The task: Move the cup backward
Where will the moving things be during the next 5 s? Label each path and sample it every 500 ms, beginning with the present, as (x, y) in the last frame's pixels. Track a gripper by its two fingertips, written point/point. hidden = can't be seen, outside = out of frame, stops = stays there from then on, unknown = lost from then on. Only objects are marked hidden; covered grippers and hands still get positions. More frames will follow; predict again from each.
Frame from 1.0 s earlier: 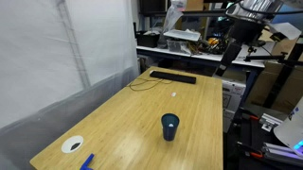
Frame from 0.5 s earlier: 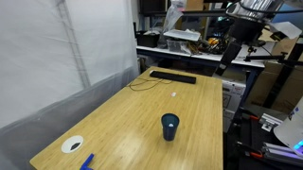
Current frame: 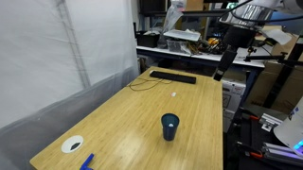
dark teal plastic cup: (170, 127) (170, 127) (170, 127) (170, 127) (170, 127) (170, 127) (170, 127) (170, 127) (170, 127) (168, 124) (163, 107)
gripper: (219, 73)/(216, 79) (205, 84)/(203, 92) (188, 96)/(185, 105) (180, 95)/(174, 104) (179, 96)/(173, 106) (181, 104)/(176, 114) (175, 108)/(170, 118) (174, 111)/(170, 121) (172, 116)/(170, 121) (170, 118)/(170, 118) (165, 102)/(165, 102)

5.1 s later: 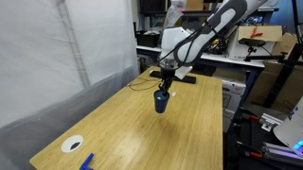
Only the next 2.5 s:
dark teal plastic cup: (161, 101) (155, 94) (155, 99) stops
gripper: (165, 96)/(164, 96) (159, 88)/(159, 88) (160, 95)/(160, 95) (160, 95)/(158, 96) (160, 93)/(155, 96) (160, 86)/(152, 91)

